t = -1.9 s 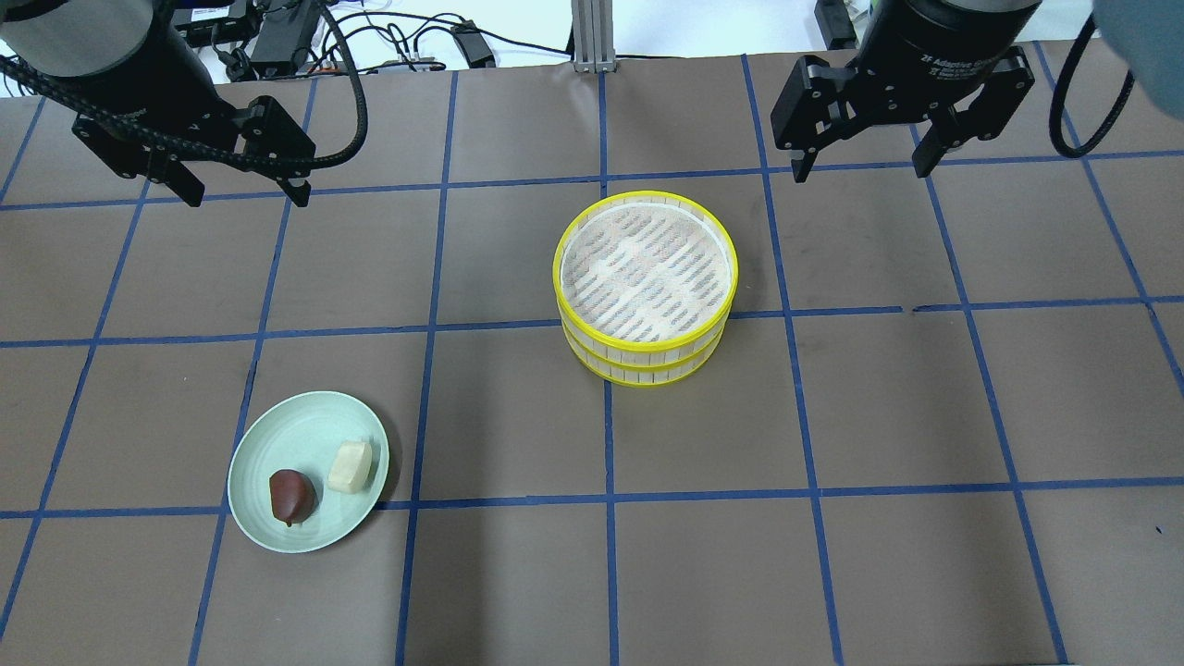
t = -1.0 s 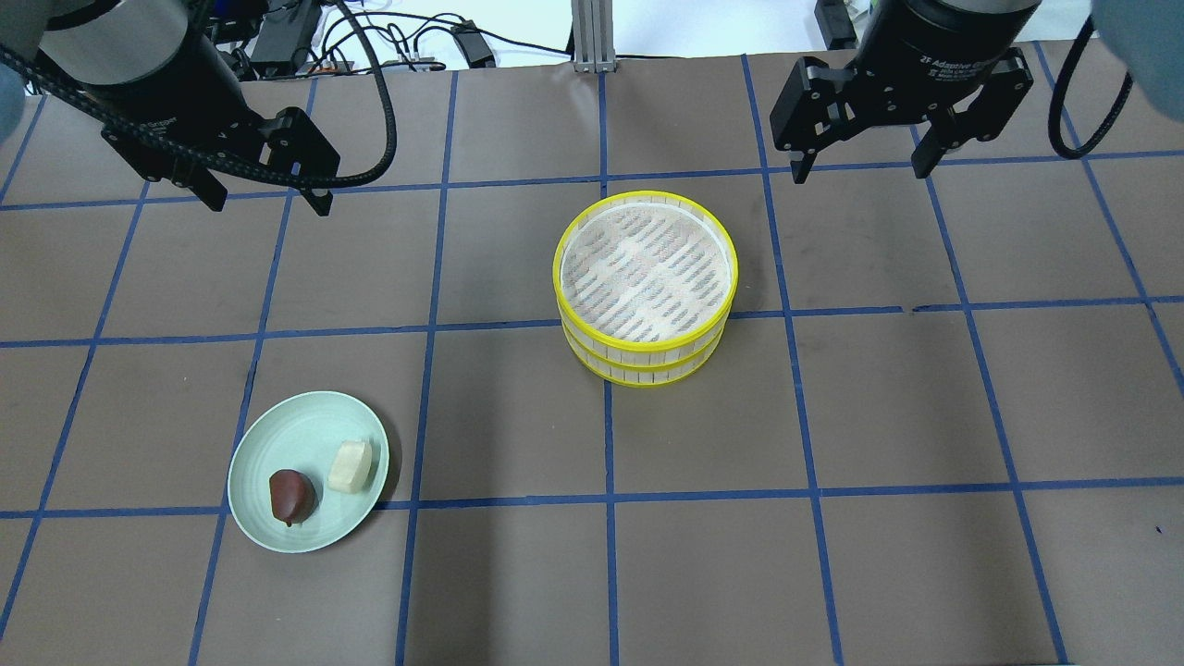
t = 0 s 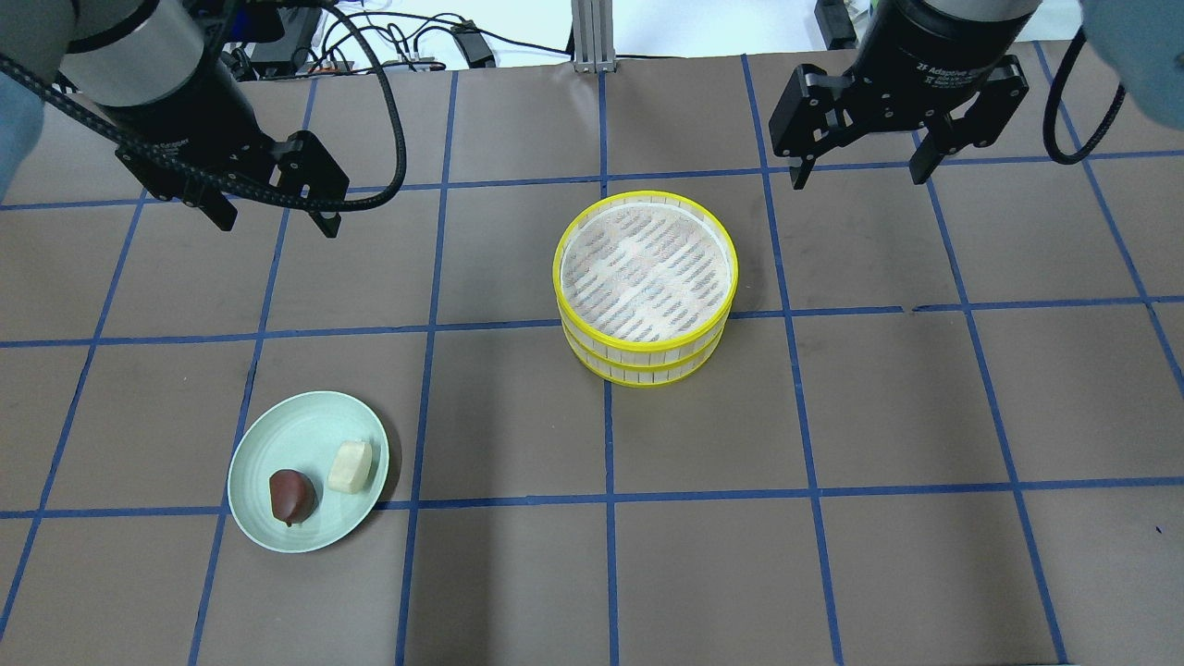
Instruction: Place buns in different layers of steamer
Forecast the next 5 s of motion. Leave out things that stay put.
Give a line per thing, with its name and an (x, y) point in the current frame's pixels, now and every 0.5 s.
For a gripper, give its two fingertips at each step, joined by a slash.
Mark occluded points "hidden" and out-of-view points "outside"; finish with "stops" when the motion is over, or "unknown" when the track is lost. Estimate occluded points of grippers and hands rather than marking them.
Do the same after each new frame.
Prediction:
white bun: (350, 466) (350, 466) (350, 466) (350, 466) (350, 466) (350, 466) (350, 466) (350, 466) (347, 442) (336, 401) (403, 303)
yellow-rimmed steamer tier: (646, 279) (646, 279) (646, 279) (646, 279) (646, 279) (647, 278) (649, 277) (651, 276) (655, 265) (674, 261) (811, 272)
robot's left gripper: (238, 225)/(333, 230) (248, 313)/(332, 318) (252, 379)/(329, 378) (274, 411)/(345, 408) (294, 425)/(360, 422) (310, 441)/(371, 438) (320, 460)/(379, 456) (330, 469)/(376, 466) (345, 451)/(355, 451) (327, 376)/(333, 375) (396, 304)/(401, 303)
robot's right gripper: (800, 179)/(908, 176) (775, 196)/(872, 193) (736, 221)/(813, 220) (709, 252)/(782, 255) (715, 264)/(782, 266) (717, 271)/(768, 275) (723, 277)/(756, 279) (736, 279)/(744, 279) (741, 267)/(749, 268) (784, 255)/(792, 255) (890, 244)/(898, 243)

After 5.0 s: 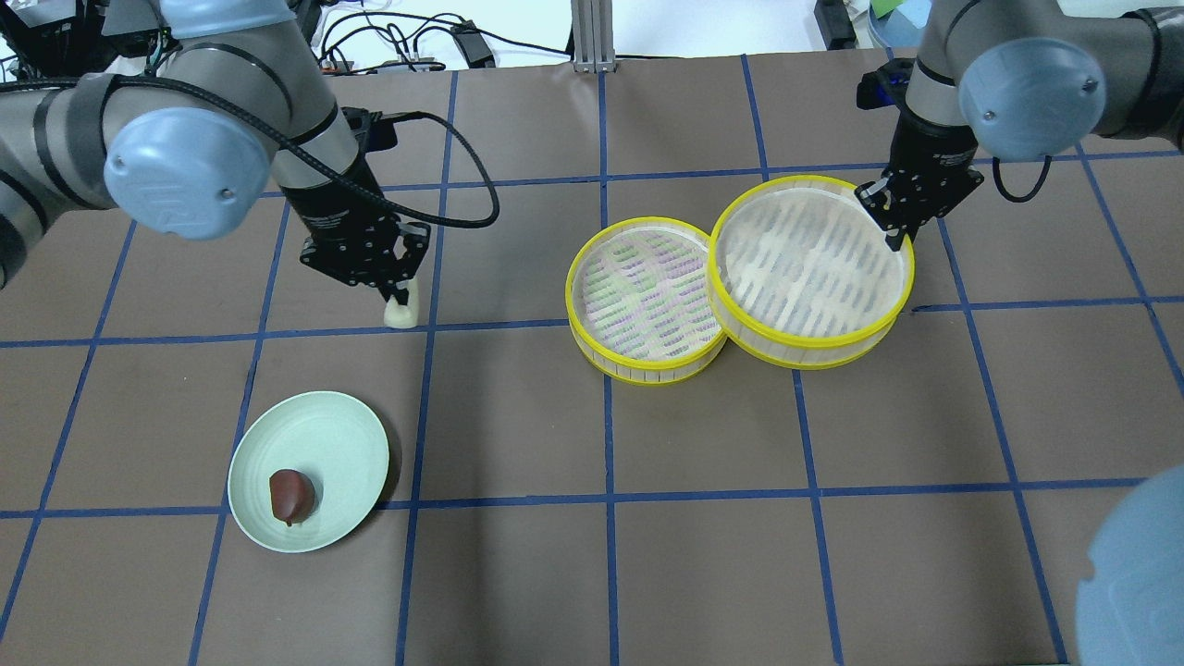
white bun: (401, 303) (518, 265) (605, 256) (630, 271) (636, 282) (629, 333) (629, 333) (629, 333) hidden hidden hidden
yellow-rimmed steamer tier: (810, 272) (861, 282) (866, 285) (862, 285) (862, 285) (862, 285) (802, 279) (743, 273) (672, 267) (641, 265) (649, 265)
robot's left gripper: (394, 305)/(399, 304) (513, 264)/(518, 263) (599, 268)/(604, 267) (625, 278)/(632, 276) (610, 283)/(660, 267) (595, 274)/(661, 254) (518, 250)/(586, 231) (401, 246)/(476, 234) (311, 270)/(389, 258) (264, 345)/(340, 327) (247, 432)/(319, 404)
robot's right gripper: (889, 244)/(896, 243) (941, 249)/(948, 246) (945, 252)/(952, 250) (942, 253)/(949, 251) (941, 254)/(948, 252) (941, 255)/(947, 253) (928, 251)/(935, 250) (855, 251)/(863, 250) (760, 259)/(768, 259) (726, 259)/(733, 259) (737, 256)/(745, 255)

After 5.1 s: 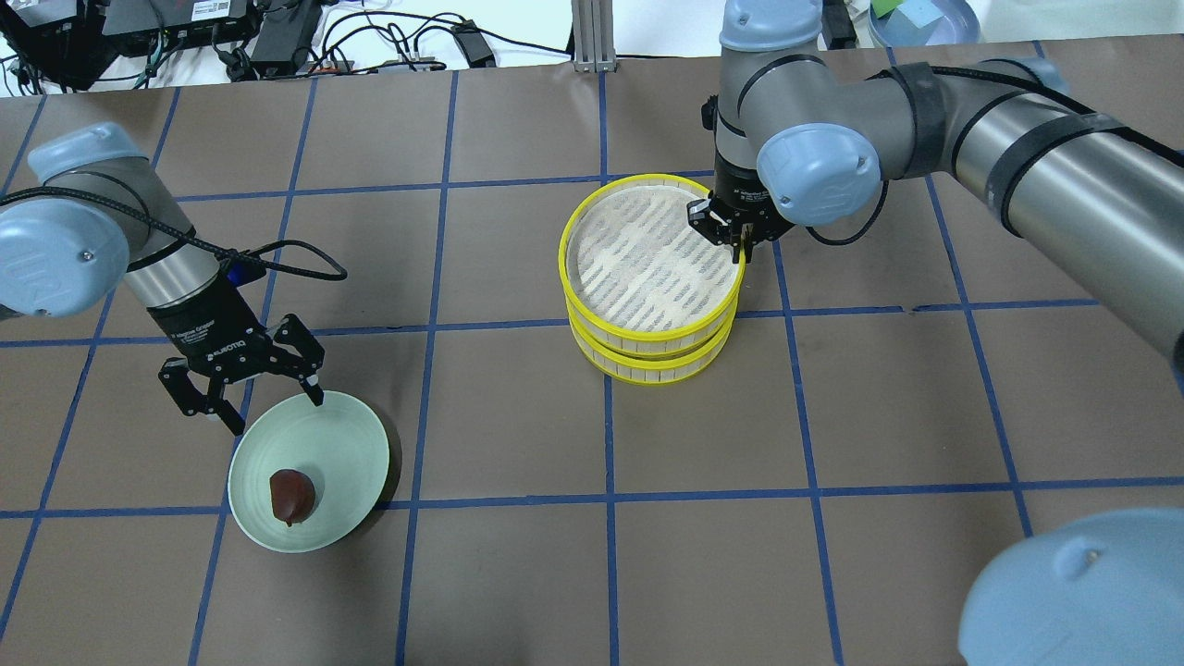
brown bun: (290, 496) (290, 496) (290, 496) (294, 496) (298, 497) (341, 443) (415, 347) (489, 250) (584, 231) (628, 252) (640, 268)
robot's left gripper: (245, 440)/(318, 411) (255, 456)/(324, 428) (260, 482)/(325, 453) (271, 498)/(331, 470) (288, 499)/(318, 487) (284, 459)/(296, 454) (339, 337)/(346, 334) (470, 238)/(477, 234) (583, 223)/(590, 218) (606, 255)/(647, 226) (573, 259)/(635, 219)
robot's right gripper: (738, 256)/(745, 256) (736, 264)/(743, 264) (735, 267)/(743, 266) (717, 241)/(771, 238) (732, 206)/(819, 204) (750, 162)/(853, 162) (757, 149)/(862, 150) (772, 158)/(878, 160) (779, 183)/(886, 184) (781, 188)/(888, 188) (802, 187)/(910, 180)

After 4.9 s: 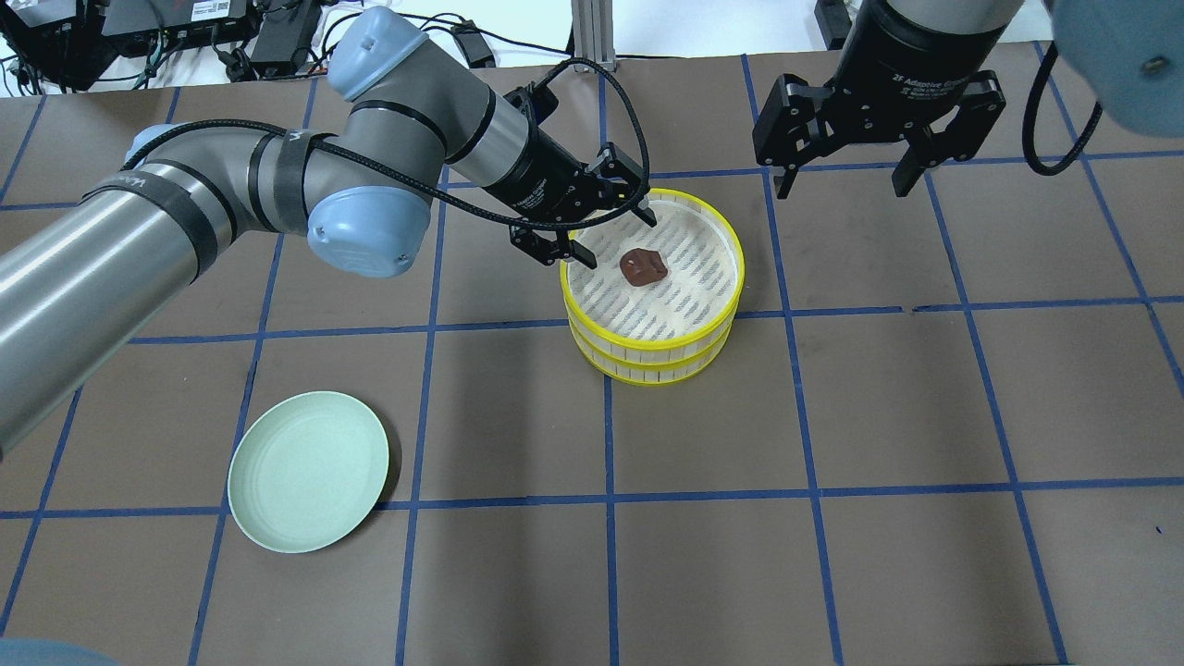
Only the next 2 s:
robot's left gripper: (588, 261)/(648, 218) (518, 248)/(587, 216) (387, 217)/(469, 213) (238, 191)/(333, 184) (210, 197)/(308, 185)

